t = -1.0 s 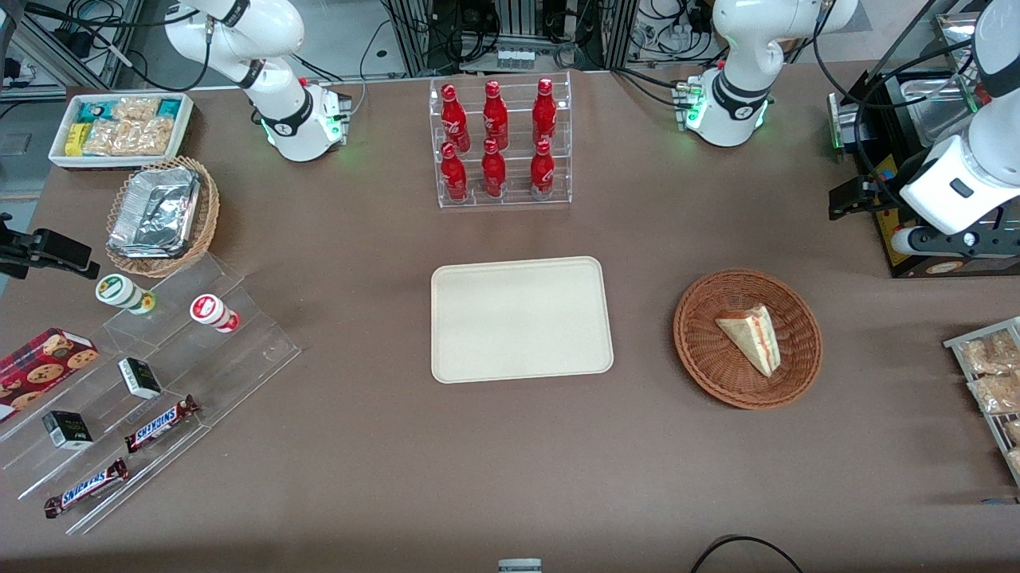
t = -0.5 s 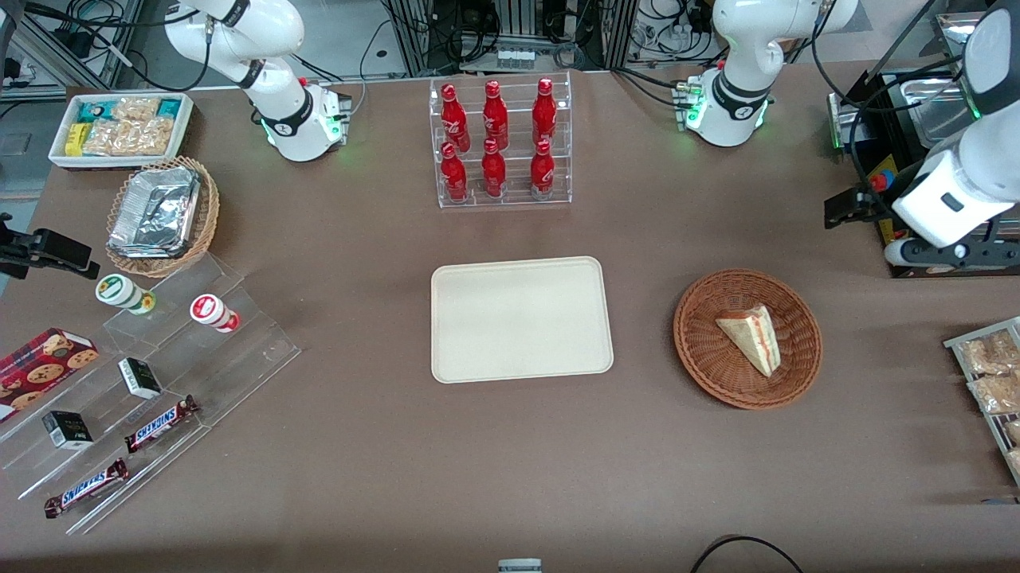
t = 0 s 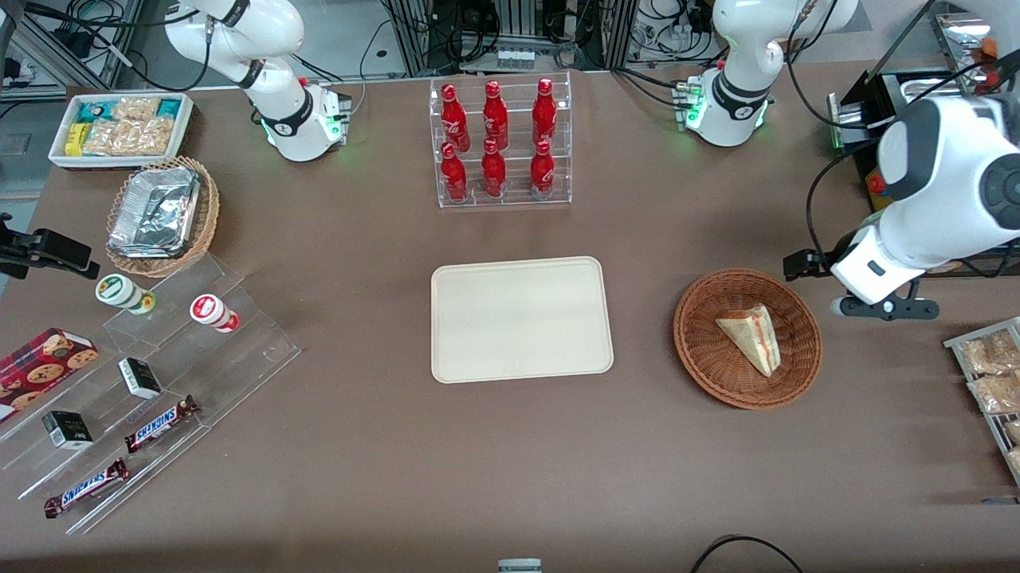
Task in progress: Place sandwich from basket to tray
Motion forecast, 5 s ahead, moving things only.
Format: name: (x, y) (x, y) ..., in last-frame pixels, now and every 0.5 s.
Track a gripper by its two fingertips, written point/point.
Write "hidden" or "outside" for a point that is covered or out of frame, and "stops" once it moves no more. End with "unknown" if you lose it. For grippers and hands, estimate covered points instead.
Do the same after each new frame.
gripper: (790, 276)/(843, 278) (772, 291)/(821, 292) (764, 308)/(805, 291) (755, 324)/(783, 295) (749, 334)/(777, 306) (743, 345)/(768, 316) (743, 338)/(758, 322) (752, 317)/(759, 312) (718, 297)/(725, 294) (623, 290)/(630, 287) (540, 288)/(548, 286)

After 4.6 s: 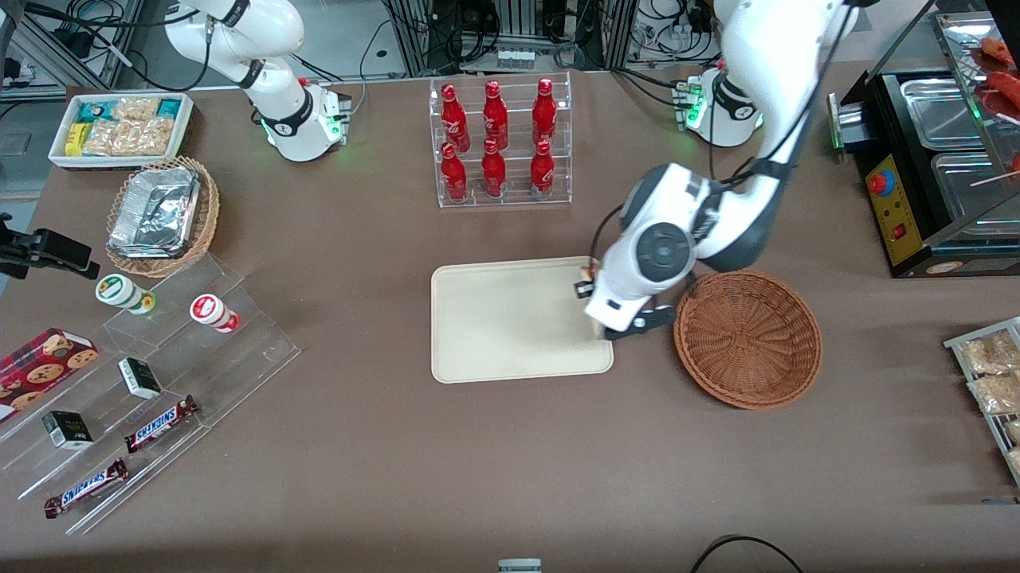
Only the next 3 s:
gripper: (600, 289)/(607, 287) (531, 293)/(538, 290) (526, 308)/(533, 305) (522, 313)/(537, 308) (505, 313)/(546, 298) (535, 281)/(585, 270) (640, 289)/(694, 284)

